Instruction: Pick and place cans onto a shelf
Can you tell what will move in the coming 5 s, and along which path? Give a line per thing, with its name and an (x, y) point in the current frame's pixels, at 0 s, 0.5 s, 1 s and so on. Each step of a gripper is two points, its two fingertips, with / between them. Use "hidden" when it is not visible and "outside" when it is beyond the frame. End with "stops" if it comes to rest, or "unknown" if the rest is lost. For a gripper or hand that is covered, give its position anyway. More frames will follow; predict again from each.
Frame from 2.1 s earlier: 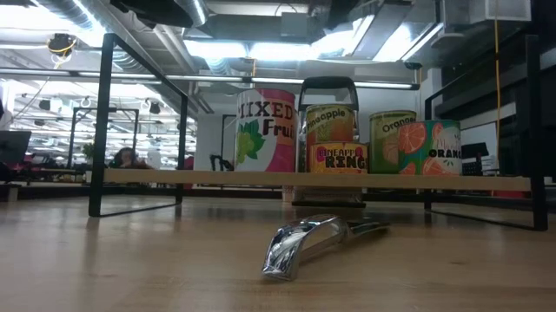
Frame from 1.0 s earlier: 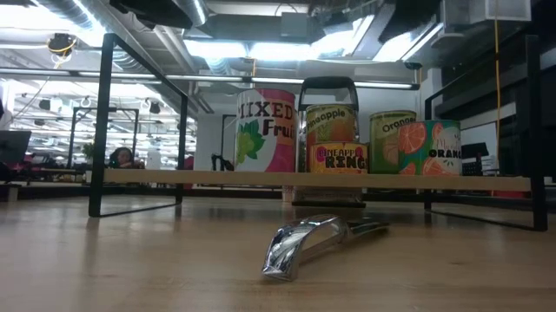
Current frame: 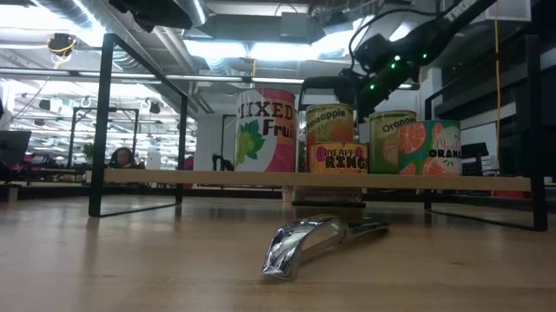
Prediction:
robot's right gripper: (331, 127)/(335, 128) (315, 143)/(318, 146) (308, 157)/(312, 160) (304, 161)/(308, 164) (298, 161)/(302, 164) (301, 165)/(305, 168) (301, 171)/(305, 173) (299, 169)/(303, 172) (300, 170)/(303, 173) (300, 171)/(304, 174) (302, 174)/(305, 177)

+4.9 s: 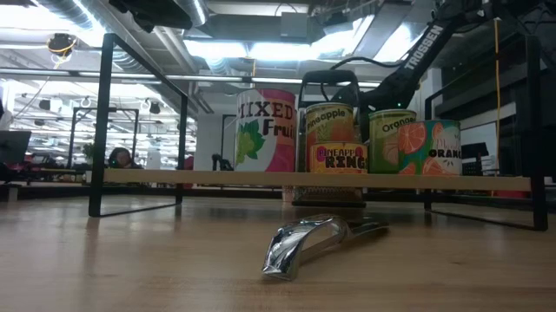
robot's right gripper: (301, 174)/(305, 177) (304, 178)/(308, 181) (304, 178)/(308, 181) (304, 178)/(308, 180) (303, 176)/(307, 178) (304, 176)/(308, 178) (305, 176)/(307, 178) (304, 175)/(306, 176) (306, 159)/(307, 160) (303, 158)/(307, 160) (303, 171)/(308, 174)

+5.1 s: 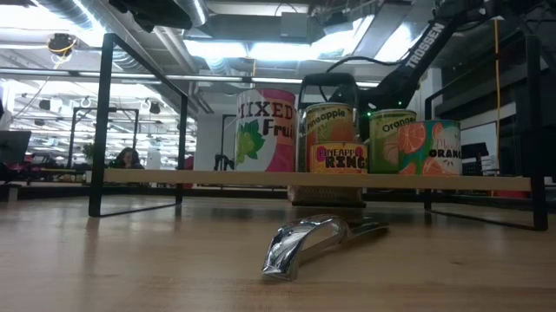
diced tomatoes can: (301, 188) (301, 188) (301, 188) (301, 187) hidden hidden (326, 45) hidden hidden (203, 0) (176, 33)
robot's left gripper: (192, 23)/(190, 21) (192, 23)/(190, 21) (192, 23)/(190, 20) (192, 23)/(190, 20) (192, 23)/(190, 20) (192, 23)/(190, 20) (192, 23)/(190, 20) (192, 23)/(190, 20) (192, 23)/(190, 20) (191, 22)/(189, 19) outside
robot's right gripper: (302, 170)/(307, 173) (304, 174)/(308, 176) (304, 179)/(306, 180) (303, 177)/(304, 177) (308, 150)/(308, 151) (322, 105)/(322, 105) (337, 50)/(338, 50) (307, 10)/(308, 10) outside outside (183, 21)/(183, 22)

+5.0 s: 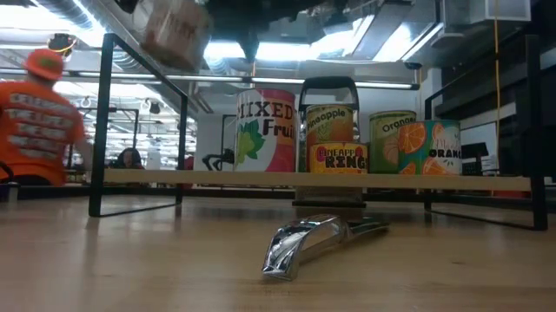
diced tomatoes can: (176, 33) (187, 94) (184, 127) (183, 133) (183, 142) stops
robot's right gripper: (183, 21)/(183, 22) (191, 77)/(192, 77) (187, 114)/(188, 114) (186, 118)/(187, 118) (185, 117)/(188, 119) (186, 115)/(190, 117) (234, 36)/(235, 42) outside outside outside outside

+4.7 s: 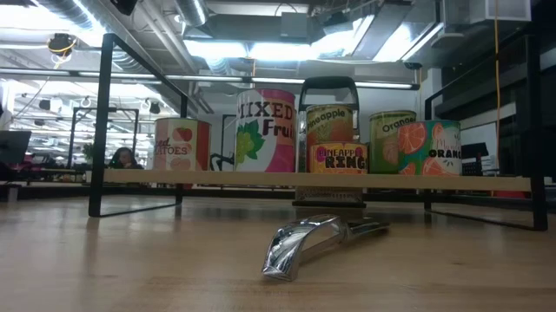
blue tomato can: hidden hidden hidden hidden hidden hidden (297, 4) (274, 112) (268, 147) (276, 160) (280, 163)
robot's right gripper: outside outside outside outside outside outside outside (309, 58)/(309, 58) (306, 88)/(306, 88) (309, 88)/(304, 89) (326, 79)/(320, 80)

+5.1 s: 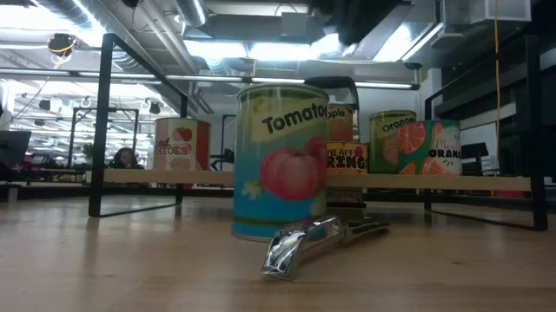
blue tomato can: (281, 163) (281, 163) (281, 163) (281, 163) (281, 163) (281, 163) (282, 163) (284, 160) (291, 107) (301, 33) (255, 0)
robot's left gripper: outside outside outside outside (312, 5)/outside (317, 66)/(326, 55) (313, 97)/(321, 92) (313, 97)/(314, 97) (312, 33)/(313, 33) outside outside
robot's right gripper: (341, 50)/(334, 53) outside outside outside stops

